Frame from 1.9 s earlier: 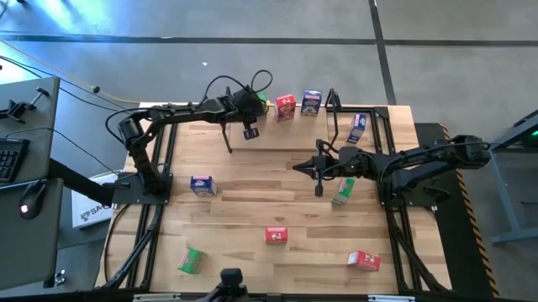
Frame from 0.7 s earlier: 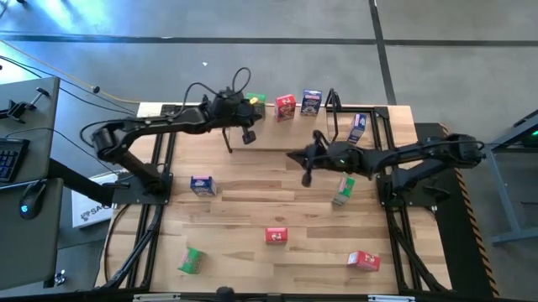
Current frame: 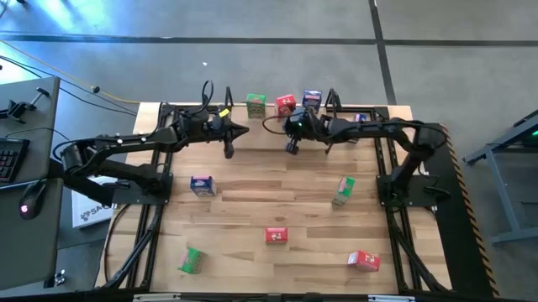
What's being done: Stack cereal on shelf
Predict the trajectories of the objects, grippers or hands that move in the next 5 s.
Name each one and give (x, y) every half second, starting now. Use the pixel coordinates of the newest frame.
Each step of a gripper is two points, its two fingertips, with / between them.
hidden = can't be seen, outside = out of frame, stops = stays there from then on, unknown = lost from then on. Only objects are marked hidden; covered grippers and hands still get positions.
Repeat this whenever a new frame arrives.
blue cereal box: (356, 128) (356, 128) (356, 128) (356, 128) (356, 128) hidden (356, 128) (356, 128) (357, 121) (357, 112) (357, 102)
robot's right gripper: (285, 128)/(285, 128) (282, 118)/(282, 118) (279, 115)/(279, 115) (276, 113)/(278, 112) (276, 120)/(280, 115) (332, 126)/(343, 120) (357, 122)/(372, 124) (353, 122)/(367, 124) (351, 125)/(363, 127) (352, 122)/(361, 122) (350, 97)/(359, 95)

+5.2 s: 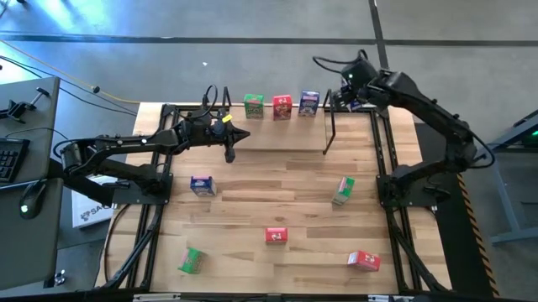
blue cereal box: (352, 95) (317, 105) (299, 113) (298, 115) (302, 117) (306, 118) (306, 120) (308, 117) stops
robot's right gripper: (346, 91)/(355, 87) (308, 105)/(311, 96) (298, 117)/(300, 109) (298, 120)/(300, 112) (300, 120)/(304, 109) (306, 125)/(309, 116) (297, 128)/(297, 127) (302, 122)/(302, 122) (292, 122)/(292, 122) (299, 119)/(299, 119) (305, 123)/(305, 123)

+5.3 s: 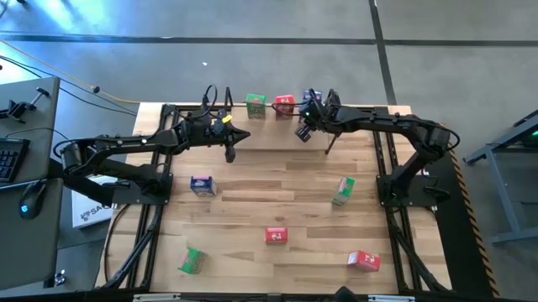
green cereal box: (343, 190) (343, 190) (343, 190) (343, 190) hidden hidden hidden hidden (266, 161) stops
robot's left gripper: (250, 134)/(250, 134) (250, 135)/(250, 136) (252, 142)/(252, 142) (253, 145)/(253, 145) (253, 145)/(253, 145) (253, 145)/(253, 145) (253, 143)/(253, 143) (253, 142)/(253, 142) (253, 143)/(254, 143) (254, 141)/(254, 143) (257, 153)/(256, 158)
robot's right gripper: (308, 118)/(308, 118) (308, 119)/(308, 119) (315, 142)/(315, 142) (338, 191)/(346, 188) (339, 189)/(354, 191) (336, 187)/(349, 188) (330, 179)/(338, 176) (276, 165)/(280, 158) (266, 164)/(268, 155) (265, 162)/(267, 151) (281, 170)/(281, 169)

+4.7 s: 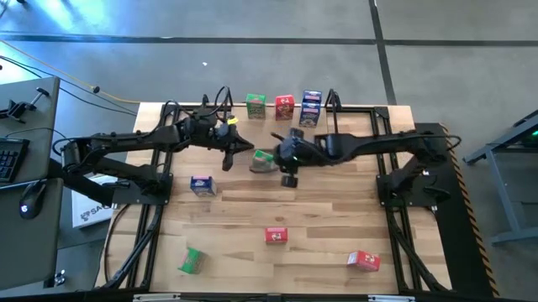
green cereal box: (264, 161) (264, 161) (264, 161) (264, 160) (262, 147) (258, 126) (255, 117) stops
robot's left gripper: (254, 147)/(254, 147) (259, 152)/(258, 162) (268, 150)/(264, 165) (266, 153)/(263, 166) (261, 148)/(259, 156) (255, 116)/(254, 125) (255, 112)/(254, 123) (257, 101)/(256, 114) (256, 128)/(256, 133) (253, 152)/(253, 152) (250, 154)/(250, 154)
robot's right gripper: (276, 162)/(277, 156) (286, 172)/(287, 170) (291, 179)/(291, 177) (291, 179)/(291, 178) (291, 179)/(291, 178) (291, 180)/(291, 178) (291, 180)/(291, 179) (291, 181)/(291, 180) (291, 182)/(291, 180) (283, 189)/(283, 187) (284, 232)/(282, 216)

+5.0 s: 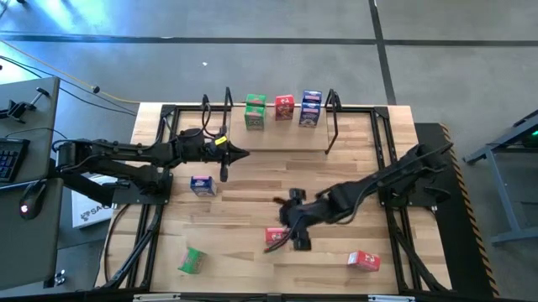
red cereal box: (276, 236) hidden hidden hidden (280, 128) (282, 122) (283, 117) (283, 117) (283, 116) (283, 116) hidden
robot's right gripper: (284, 232)/(282, 216) (277, 243)/(278, 226) (277, 237)/(278, 228) (272, 198)/(271, 189) (283, 134)/(281, 126) (286, 126)/(286, 119) (287, 122)/(286, 112) (286, 115)/(285, 104) (278, 127)/(278, 126) (275, 121)/(275, 120) (257, 142)/(257, 142)

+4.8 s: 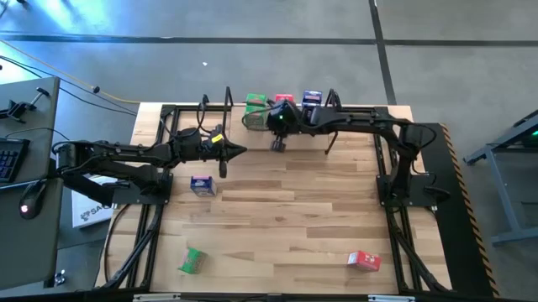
robot's left gripper: (247, 149)/(247, 149) (248, 157)/(248, 157) (248, 167)/(248, 167) stops
robot's right gripper: (269, 128)/(269, 128) (258, 161)/(258, 161) (269, 173)/(269, 173) (290, 192)/(290, 188) (329, 232)/(333, 216) (362, 266)/(369, 250) (367, 263)/(373, 247) (364, 265)/(370, 249) (369, 266)/(374, 251) (363, 266)/(366, 255) (328, 226)/(329, 217)

